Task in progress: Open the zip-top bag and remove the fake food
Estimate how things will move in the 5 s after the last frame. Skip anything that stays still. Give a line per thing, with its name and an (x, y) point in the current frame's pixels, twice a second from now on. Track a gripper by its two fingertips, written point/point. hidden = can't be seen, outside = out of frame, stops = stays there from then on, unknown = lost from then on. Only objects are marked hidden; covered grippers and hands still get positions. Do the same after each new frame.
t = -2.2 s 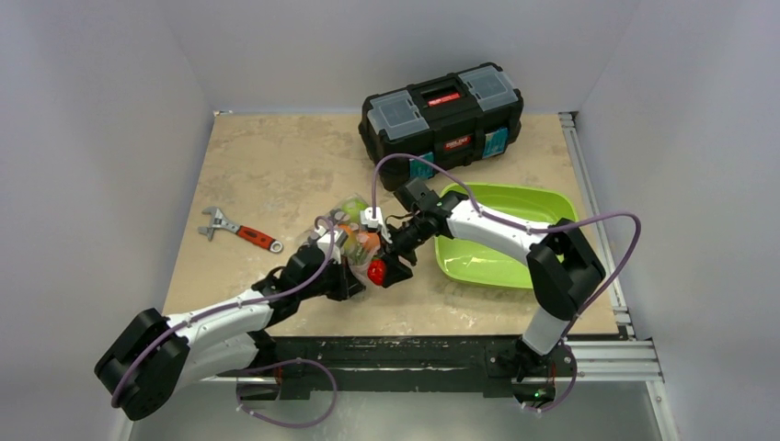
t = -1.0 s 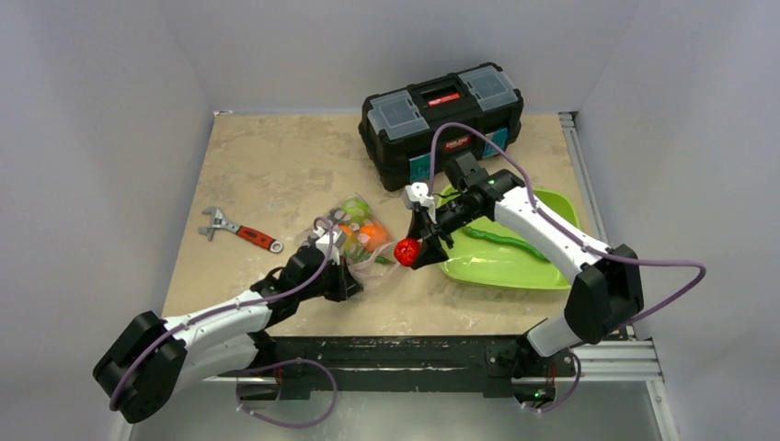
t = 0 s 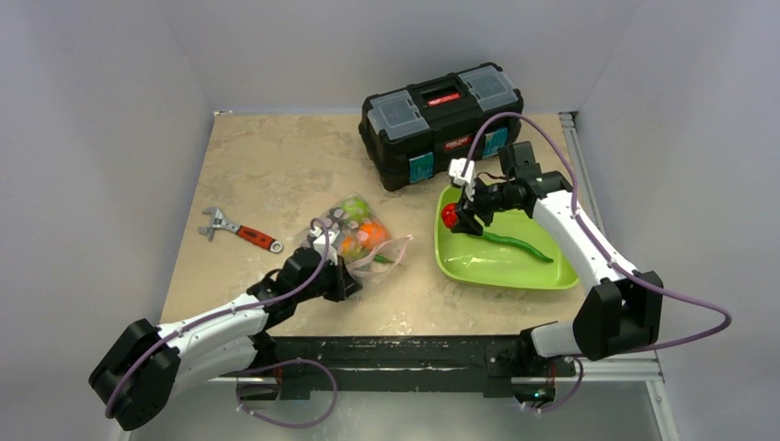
red toy pepper: (452, 216) (459, 216) (465, 218) (471, 222) (476, 234) (482, 256) stops
robot's right gripper: (452, 227)/(456, 209) (460, 224)/(466, 207) (462, 231)/(469, 216) (463, 236)/(472, 220) (460, 240)/(475, 214) (458, 231)/(471, 201) (446, 219)/(457, 181) (413, 251)/(414, 213) (389, 286)/(386, 249) (380, 272)/(381, 255) (383, 257)/(385, 251)

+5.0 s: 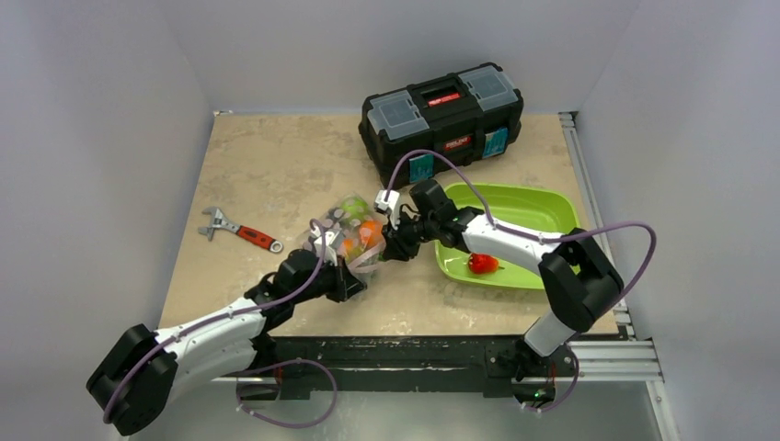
clear zip-top bag: (347, 238) (345, 240) (342, 242) (337, 241) (332, 240) (331, 244) (331, 247) (334, 249) stops
orange toy fruit: (370, 233) (367, 232) (363, 231) (357, 231) (353, 230) (353, 232) (351, 234) (353, 236) (355, 238) stops
light green toy fruit: (355, 210) (352, 211) (348, 212) (341, 212) (336, 212) (331, 215) (328, 218) (329, 219) stops
robot's right gripper: (383, 257)/(385, 252) (375, 270)/(378, 259) (363, 276)/(368, 261) (353, 283)/(360, 262) (361, 266)/(367, 251) (375, 259)/(379, 249) (368, 259)/(369, 257) (362, 261)/(363, 260) (367, 260)/(368, 259) (360, 280)/(363, 271) (363, 276)/(361, 268)

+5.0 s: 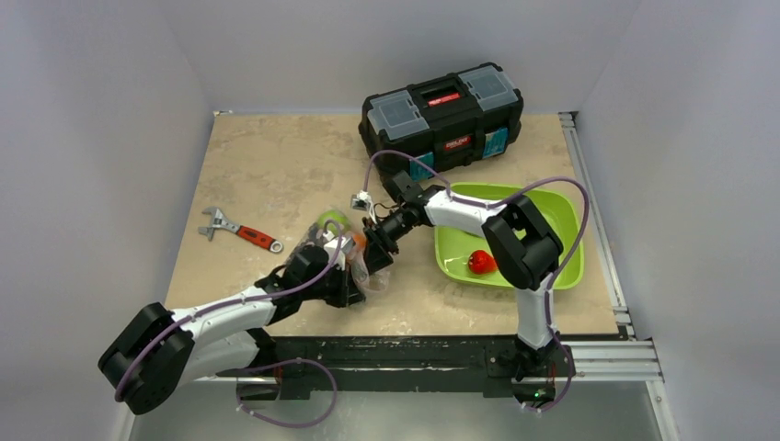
clear zip-top bag: (339, 250) (338, 248) (338, 247) (336, 247) (334, 248) (337, 250) (340, 251) (339, 241) (339, 233) stops
long green toy chili: hidden hidden hidden hidden hidden hidden hidden hidden (376, 249) (413, 247) (442, 238)
robot's left gripper: (364, 296)/(364, 297) (363, 294)/(364, 294) (358, 295)/(359, 295) (360, 293)/(361, 293) (362, 294)/(362, 294) (364, 295)/(364, 295) (369, 294)/(369, 294) (353, 286)/(353, 286) stops
robot's right gripper: (363, 276)/(362, 268) (360, 276)/(360, 268) (373, 255)/(373, 247) (369, 269)/(370, 264) (360, 276)/(363, 263) (354, 281)/(355, 279) (363, 255)/(364, 255) (369, 248)/(370, 248) (411, 258)/(411, 256) (455, 253)/(455, 250) (483, 251)/(483, 247)

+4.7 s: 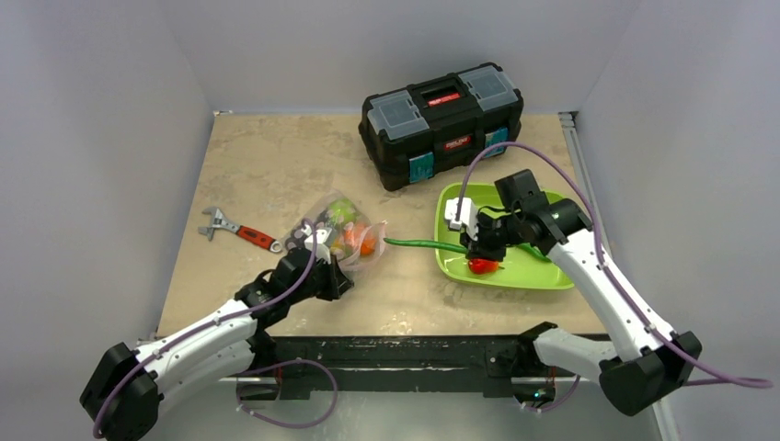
long green toy chili: (429, 245) (454, 234) (476, 228) (484, 229) (484, 231) (484, 231) (491, 246) (497, 249) stops
robot's left gripper: (352, 282)/(352, 282) (352, 283)/(353, 283) (351, 283)/(352, 284) (352, 283)/(352, 284) (352, 284)/(352, 284) (352, 284)/(352, 284) (353, 284)/(353, 284) (358, 283)/(358, 283) (361, 284)/(362, 284) (366, 282)/(367, 283) (368, 282)/(368, 282)
robot's right gripper: (467, 254)/(467, 251) (492, 247)/(493, 244) (512, 241)/(513, 238) (517, 242)/(518, 239) (515, 242)/(516, 240) (514, 243)/(514, 240) (510, 243)/(515, 230) (458, 245)/(460, 226) (416, 262)/(412, 241) (400, 274)/(396, 256) (397, 273)/(394, 255)

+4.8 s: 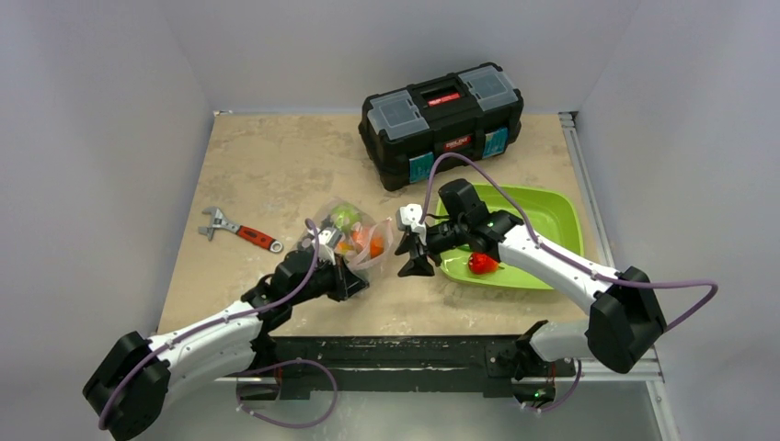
robot's left gripper: (367, 282)/(368, 283) (369, 283)/(369, 283) (370, 282)/(370, 282) (370, 282)/(370, 282) (370, 285)/(370, 285) (371, 288)/(371, 288) (371, 287)/(371, 287) (363, 284)/(373, 287) (334, 280)/(353, 282) (314, 270)/(331, 270) (320, 251)/(324, 251)
robot's right gripper: (398, 274)/(395, 255) (397, 273)/(394, 254) (393, 272)/(391, 255) (377, 254)/(379, 245) (373, 249)/(377, 239) (371, 255)/(375, 244) (362, 253)/(365, 240) (360, 248)/(364, 231) (372, 254)/(374, 237) (376, 253)/(378, 244) (378, 246)/(381, 237)

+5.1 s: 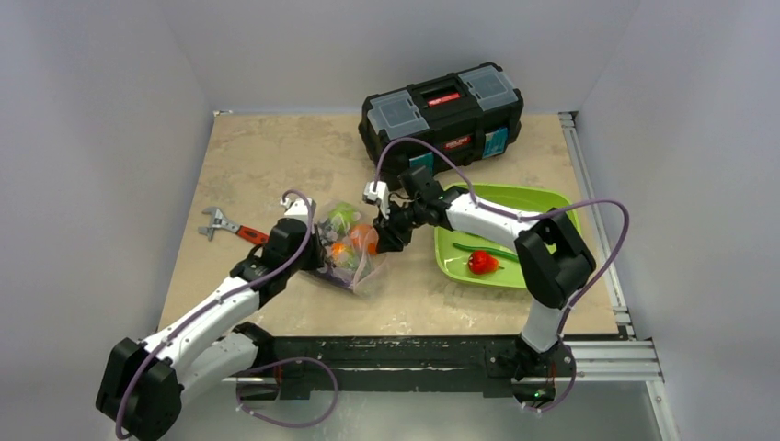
clear zip-top bag: (347, 246) (349, 250) (349, 251) (349, 250) (349, 250) (350, 252) (358, 254) (377, 253) (397, 252) (405, 253) (407, 254)
orange toy fruit: (368, 241) (364, 234) (363, 233) (362, 234) (362, 237) (359, 246) (371, 248) (392, 240) (414, 232) (423, 232) (429, 235)
light green toy fruit: (344, 218) (345, 216) (346, 216) (343, 217) (343, 216) (340, 221) (349, 225) (368, 227) (386, 229) (394, 230) (396, 231)
orange-green toy mango: (342, 255) (350, 255) (353, 258) (351, 259) (351, 259) (353, 256) (367, 253) (387, 249) (407, 245) (412, 248) (408, 254)
purple toy eggplant: (336, 275) (340, 277) (340, 279) (340, 279) (338, 280) (342, 281) (354, 282) (372, 280) (390, 278) (398, 279) (401, 282)
robot's left gripper: (321, 250)/(324, 250) (337, 252)/(339, 252) (341, 253)/(342, 253) (343, 261)/(344, 261) (344, 271)/(345, 271) (334, 263)/(341, 264) (322, 262)/(339, 264) (317, 263)/(335, 265) (313, 264)/(334, 266) (312, 263)/(335, 265) (330, 262)/(351, 270)
robot's right gripper: (377, 250)/(380, 241) (373, 268)/(377, 253) (370, 274)/(374, 255) (364, 280)/(372, 259) (362, 278)/(367, 263) (368, 272)/(369, 252) (389, 266)/(387, 244) (417, 255)/(414, 233) (436, 247)/(433, 224) (445, 250)/(443, 226) (448, 255)/(447, 232)

